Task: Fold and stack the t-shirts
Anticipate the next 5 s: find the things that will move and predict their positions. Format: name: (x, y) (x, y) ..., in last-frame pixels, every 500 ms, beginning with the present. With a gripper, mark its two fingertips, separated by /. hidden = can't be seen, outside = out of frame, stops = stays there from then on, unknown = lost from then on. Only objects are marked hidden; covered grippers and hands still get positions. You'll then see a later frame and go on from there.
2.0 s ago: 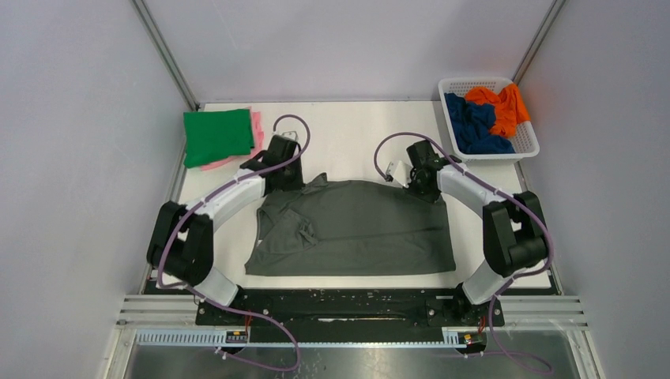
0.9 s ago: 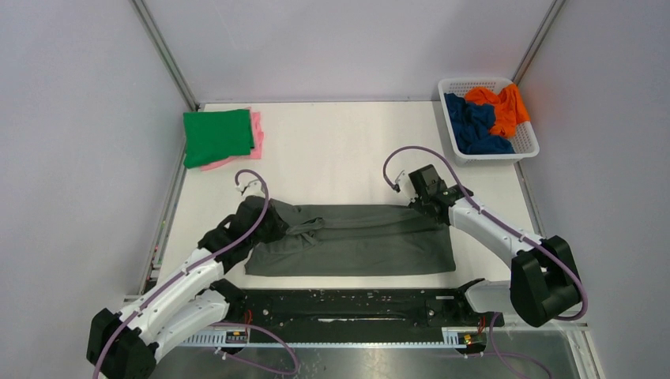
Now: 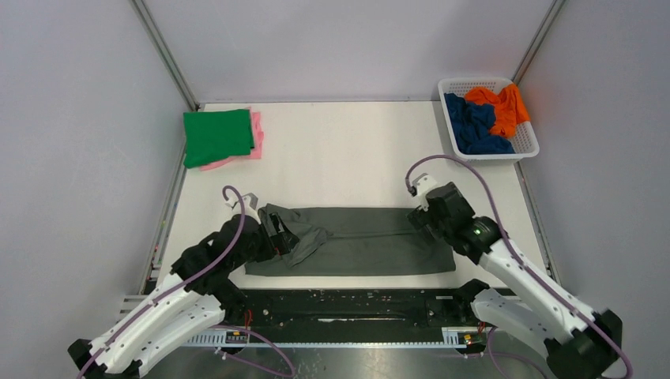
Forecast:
dark grey t-shirt: (351, 241) (351, 241) (354, 233) (353, 204) (351, 201) (351, 200) (351, 200) (351, 200) (351, 202) (353, 209) (353, 195)
robot's left gripper: (273, 247)/(299, 240) (285, 242)/(311, 232) (297, 215)/(316, 198) (321, 152)/(336, 134) (361, 130)/(369, 111) (351, 129)/(367, 113) (313, 209)/(337, 202) (311, 273)/(334, 270) (330, 278)/(333, 278) (326, 285)/(326, 285) (334, 252)/(334, 252)
robot's right gripper: (426, 224)/(453, 205) (411, 208)/(442, 206) (393, 220)/(421, 220) (367, 226)/(393, 227) (341, 267)/(365, 255) (356, 271)/(375, 258) (373, 265)/(397, 257) (377, 268)/(400, 263) (373, 275)/(384, 273) (383, 288)/(383, 288) (375, 259)/(375, 259)

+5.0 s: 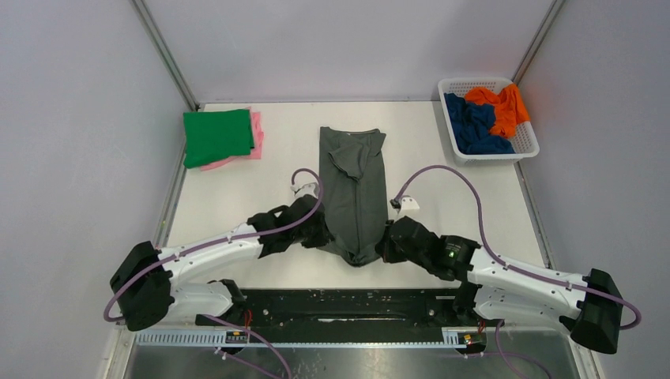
dark grey t-shirt: (353, 194) (353, 184) (351, 180) (354, 177) (355, 176) (355, 176) (355, 176) (356, 182) (360, 220) (356, 221) (352, 214)
robot's left gripper: (333, 239)/(333, 239) (329, 201)/(329, 201) (326, 189)/(327, 188) (314, 178)/(336, 167) (308, 195)/(331, 185) (318, 227)/(336, 221) (328, 223)/(329, 223) (327, 227)/(327, 227) (326, 270)/(326, 270) (322, 242)/(322, 242) (311, 200)/(311, 200)
robot's right gripper: (374, 246)/(374, 246) (377, 201)/(377, 201) (376, 183)/(376, 183) (365, 163)/(387, 165) (371, 182)/(396, 185) (375, 209)/(398, 213) (380, 215)/(394, 218) (386, 226)/(386, 226) (393, 268)/(393, 268) (396, 250)/(396, 250) (389, 218)/(389, 218)

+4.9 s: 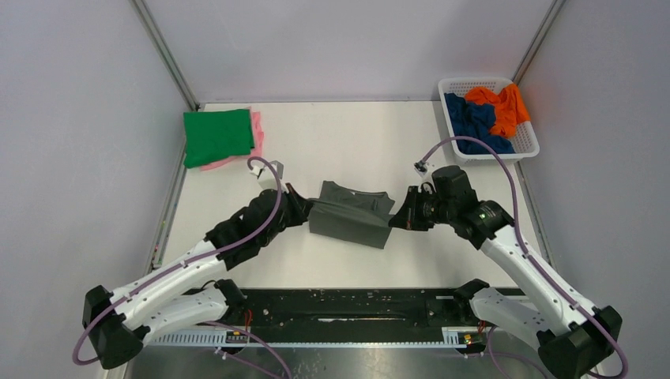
dark grey t-shirt: (352, 215) (351, 213) (354, 210) (357, 211) (357, 211) (357, 211) (357, 210) (359, 210) (359, 210) (352, 200) (319, 170)
robot's left gripper: (311, 203)/(311, 203) (321, 180)/(321, 180) (323, 178)/(331, 176) (318, 183)/(342, 176) (343, 194)/(366, 188) (350, 176)/(371, 167) (345, 181)/(366, 170) (321, 178)/(345, 170) (323, 204)/(342, 198) (334, 199)/(334, 199) (299, 155)/(299, 155)
robot's right gripper: (390, 221)/(390, 221) (392, 203)/(392, 203) (389, 197)/(397, 201) (385, 190)/(407, 198) (371, 190)/(389, 196) (367, 190)/(386, 197) (370, 188)/(391, 196) (399, 169)/(420, 176) (420, 199)/(443, 209) (423, 202)/(447, 214) (425, 201)/(448, 215)

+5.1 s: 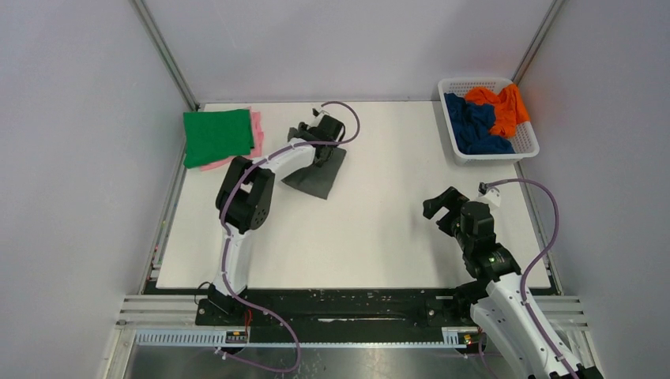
dark grey t-shirt: (314, 165) (267, 129) (250, 117) (242, 115) (235, 117) (227, 125) (223, 128) stops
robot's left gripper: (290, 150)/(290, 150) (250, 112)/(250, 112) (236, 99)/(236, 99) (222, 95)/(223, 95) (218, 102)/(218, 102) (197, 119)/(199, 119) (178, 124)/(200, 116) (178, 138)/(197, 122) (189, 153)/(202, 132) (192, 152)/(207, 129) (214, 117)/(237, 101)

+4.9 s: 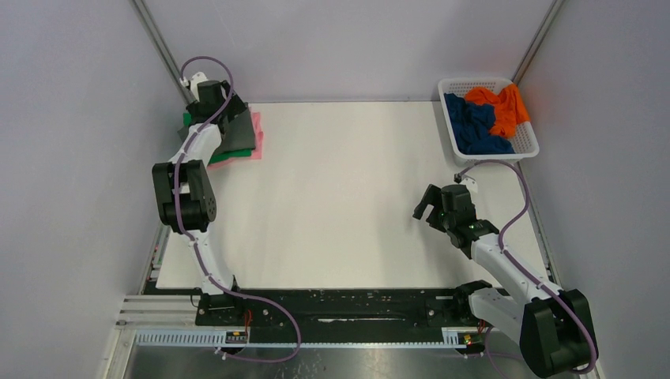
robot's left gripper: (215, 120)/(236, 104) (220, 123)/(243, 112) (227, 126)/(251, 118) (224, 122)/(248, 114) (199, 110)/(224, 103) (201, 114)/(226, 106) (215, 109)/(241, 101) (218, 118)/(242, 111) (200, 101)/(225, 94) (200, 109)/(224, 101) (200, 90)/(226, 81)
robot's right gripper: (416, 208)/(442, 218) (419, 206)/(446, 217) (418, 208)/(445, 218) (419, 206)/(445, 216) (421, 205)/(448, 215) (424, 205)/(452, 215) (426, 204)/(454, 213) (426, 204)/(455, 213) (431, 205)/(460, 215) (436, 204)/(465, 214) (437, 202)/(466, 212)

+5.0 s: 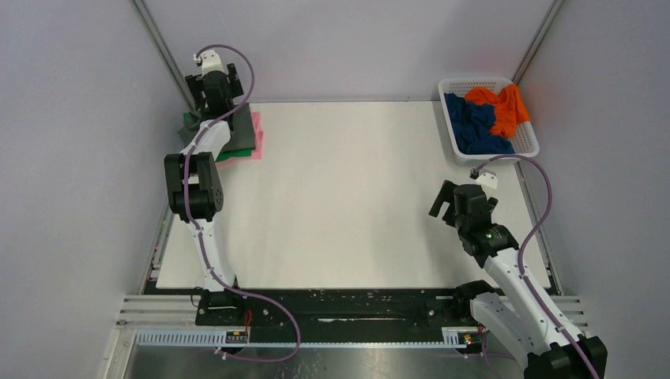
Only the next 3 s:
robot's left gripper: (200, 88)/(226, 80) (207, 109)/(231, 100) (204, 112)/(227, 103) (190, 105)/(214, 96) (195, 101)/(221, 93) (211, 91)/(240, 78) (247, 210)/(272, 197)

